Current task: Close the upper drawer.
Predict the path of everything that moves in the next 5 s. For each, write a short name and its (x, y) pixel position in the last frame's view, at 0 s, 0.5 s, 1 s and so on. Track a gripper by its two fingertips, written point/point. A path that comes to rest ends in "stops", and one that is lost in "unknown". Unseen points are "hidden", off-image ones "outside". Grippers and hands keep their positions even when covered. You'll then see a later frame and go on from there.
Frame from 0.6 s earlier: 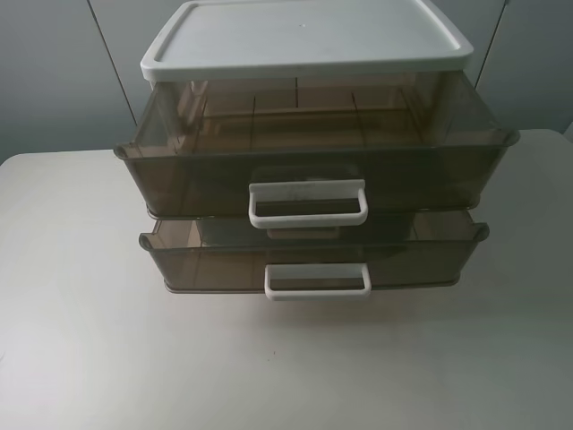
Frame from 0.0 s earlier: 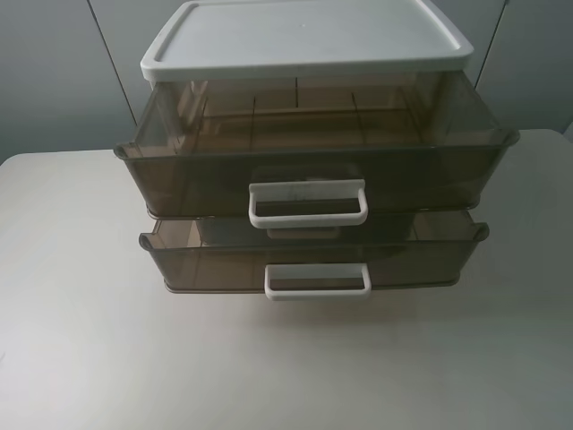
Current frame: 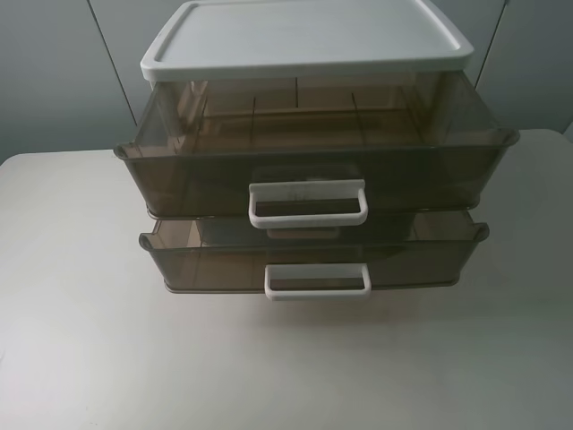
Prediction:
translucent brown drawer with white handle: (312, 145) (312, 145) (312, 145) (312, 145) (312, 145) (312, 145) (312, 145) (312, 145) (313, 140) (310, 124) (306, 109)
black robot gripper: outside outside outside outside (530, 139)/(571, 358) (389, 230)/(378, 388) (308, 267)/(294, 412) (293, 257)/(283, 385) (306, 230)/(303, 348) (300, 187)/(292, 293) (292, 149)/(279, 246)

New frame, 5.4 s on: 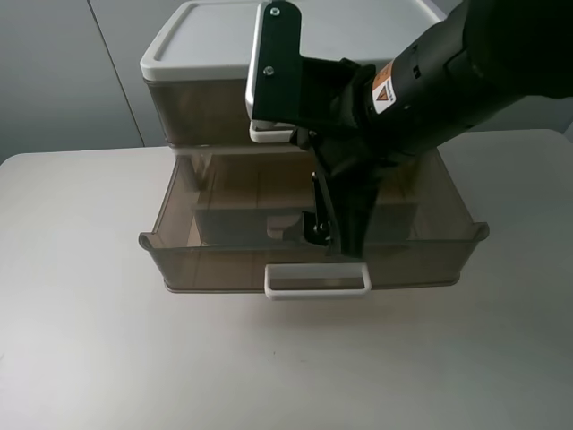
black robot gripper: (297, 141)/(286, 235) (301, 136)/(290, 230) (362, 96)/(328, 202) (475, 121)/(438, 237) outside outside outside outside outside outside outside

